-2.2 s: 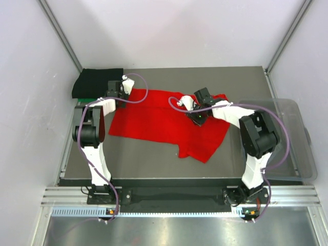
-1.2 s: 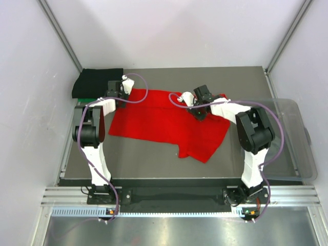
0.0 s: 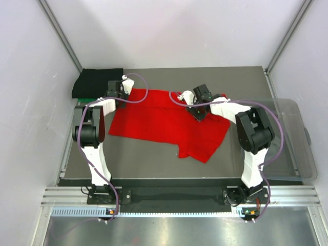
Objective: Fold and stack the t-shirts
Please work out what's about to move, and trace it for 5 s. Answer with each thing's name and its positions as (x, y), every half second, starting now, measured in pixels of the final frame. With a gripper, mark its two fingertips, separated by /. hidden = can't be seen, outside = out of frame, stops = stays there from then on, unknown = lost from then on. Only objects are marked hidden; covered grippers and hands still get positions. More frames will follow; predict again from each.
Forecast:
robot's right gripper: (196, 119)/(198, 117) (196, 117)/(198, 115) (197, 116)/(197, 116) (182, 118)/(185, 113) (198, 115)/(200, 113) (194, 117)/(196, 115) (192, 120)/(195, 117) (193, 119)/(193, 119) (183, 122)/(185, 118) (208, 91)/(213, 87) (212, 91)/(217, 88)

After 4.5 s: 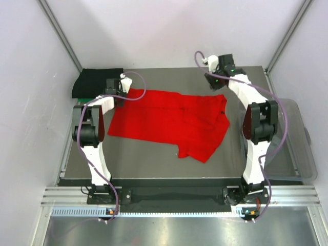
red t-shirt: (173, 121) (173, 121) (173, 121) (173, 121) (173, 121) (174, 120) (175, 116) stops
robot's left gripper: (121, 102)/(121, 102) (121, 101)/(121, 101) (121, 101)/(121, 101) (121, 101)/(121, 101) (121, 101)/(121, 101) (120, 100)/(120, 100) (120, 97)/(120, 97) (125, 99)/(125, 99) (118, 98)/(118, 98) (117, 121)/(117, 121) (121, 132)/(121, 132)
robot's right gripper: (210, 89)/(215, 85) (213, 91)/(218, 88) (217, 94)/(223, 91) (221, 99)/(227, 95) (223, 98)/(223, 98) (224, 95)/(224, 95) (223, 88)/(224, 88) (221, 89)/(233, 85) (225, 80)/(242, 72) (200, 135)/(204, 124) (206, 156)/(206, 155)

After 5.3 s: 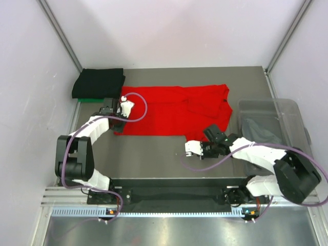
robot's left gripper: (122, 130)/(122, 130) (119, 128)/(121, 129) (113, 131)/(116, 133) (115, 135)/(116, 135) stops
robot's right gripper: (206, 153)/(206, 153) (205, 143)/(205, 143) (206, 136)/(206, 135) (206, 133)/(206, 131) (210, 113)/(212, 110) (215, 128)/(216, 126) (213, 140)/(214, 137) (211, 137)/(212, 134) stops

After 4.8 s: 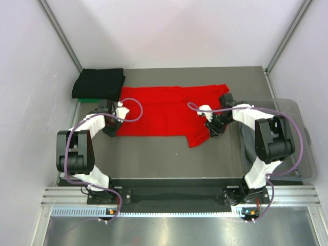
red t-shirt: (174, 112) (174, 112) (174, 112) (174, 111) (173, 109) (174, 106) (175, 103) stops
robot's left gripper: (114, 136)/(114, 136) (114, 136)/(114, 136) (114, 136)/(114, 136) (112, 127)/(112, 127) (114, 123)/(114, 123) (117, 109)/(117, 109) (119, 103)/(119, 103) (118, 102)/(118, 102) (117, 100)/(119, 101) (124, 99)/(125, 99) (126, 111)/(126, 111)
robot's right gripper: (211, 136)/(212, 133) (211, 134)/(212, 133) (215, 129)/(215, 129) (218, 131)/(218, 131) (219, 124)/(219, 124) (219, 100)/(219, 100) (215, 88)/(215, 88) (213, 83)/(213, 83) (212, 86)/(214, 85) (209, 90)/(213, 87) (201, 108)/(204, 106)

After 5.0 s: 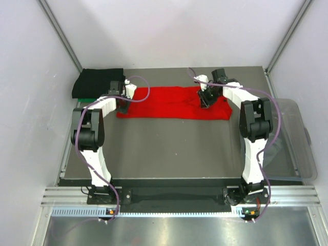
red t-shirt: (175, 103) (175, 103) (175, 103) (175, 103) (175, 103) (173, 111) (171, 120) (171, 121) (173, 121) (175, 122) (176, 122)
robot's left gripper: (126, 111)/(126, 111) (125, 111)/(126, 112) (121, 105)/(124, 108) (122, 115)/(124, 120) (123, 116)/(123, 116) (121, 136)/(121, 136) (123, 156)/(123, 156) (128, 160)/(128, 160) (141, 162)/(141, 162) (165, 167)/(165, 167) (184, 165)/(184, 165)
robot's right gripper: (201, 108)/(203, 106) (193, 90)/(196, 88) (204, 84)/(211, 77) (207, 110)/(214, 103) (208, 109)/(215, 102) (211, 100)/(220, 95) (209, 102)/(216, 98) (210, 101)/(211, 100) (208, 92)/(208, 92) (195, 82)/(195, 82) (186, 74)/(186, 74)

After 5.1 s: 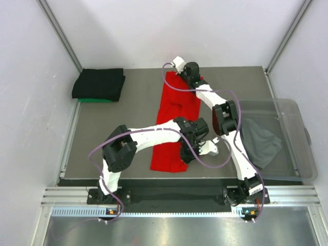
red t-shirt: (177, 122) (178, 123) (178, 123) (178, 123) (178, 123) (178, 123) (178, 123) (178, 119) (180, 112) (180, 106) (180, 105)
robot's left gripper: (188, 164)/(188, 164) (196, 161)/(197, 165) (157, 119)/(160, 120) (147, 151)/(153, 150) (149, 164)/(153, 161) (152, 165)/(155, 163) (154, 166)/(156, 165) (156, 166)/(156, 166) (163, 129)/(163, 129) (162, 122)/(162, 122) (164, 108)/(164, 108)
robot's right gripper: (184, 73)/(184, 73) (184, 72)/(194, 65) (198, 82)/(212, 77) (199, 151)/(208, 155) (200, 162)/(209, 166) (194, 166)/(202, 169) (193, 169)/(197, 171) (193, 169)/(193, 169) (197, 147)/(197, 147) (194, 120)/(194, 120) (197, 120)/(197, 120)

